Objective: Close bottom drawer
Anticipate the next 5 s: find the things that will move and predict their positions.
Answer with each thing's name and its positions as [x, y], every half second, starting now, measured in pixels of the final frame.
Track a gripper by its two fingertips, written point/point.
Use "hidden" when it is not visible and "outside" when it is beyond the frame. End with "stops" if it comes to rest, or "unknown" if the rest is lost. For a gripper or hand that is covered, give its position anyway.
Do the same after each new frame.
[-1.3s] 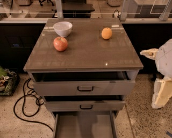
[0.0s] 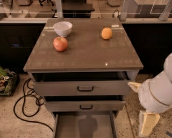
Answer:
robot gripper: [128, 84]/[142, 136] [119, 96]/[129, 137] [113, 108]/[122, 137] [113, 115]/[121, 137] [114, 115]/[123, 137] [114, 115]/[123, 137] [120, 118]/[126, 137] [127, 122]/[132, 137] [130, 127]/[136, 137] [131, 131]/[137, 137] [130, 133]/[137, 137]

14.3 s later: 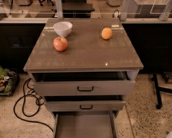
grey drawer with black handle: [85, 126] [85, 125] [86, 124] [86, 123] [85, 122] [85, 121] [85, 119] [85, 119] stops
robot gripper: outside outside [98, 136]/[98, 137] [98, 135]/[98, 137] [95, 132]/[96, 137] [94, 128]/[95, 134] [94, 126]/[96, 132] [94, 125]/[96, 131] [94, 124]/[96, 130] [94, 123]/[96, 130] [94, 123]/[95, 129]

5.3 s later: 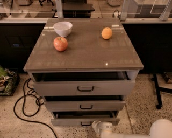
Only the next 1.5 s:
robot gripper: [94, 122]/[95, 129] [93, 122]/[96, 130] [93, 122]/[96, 132] [93, 122]/[96, 133]

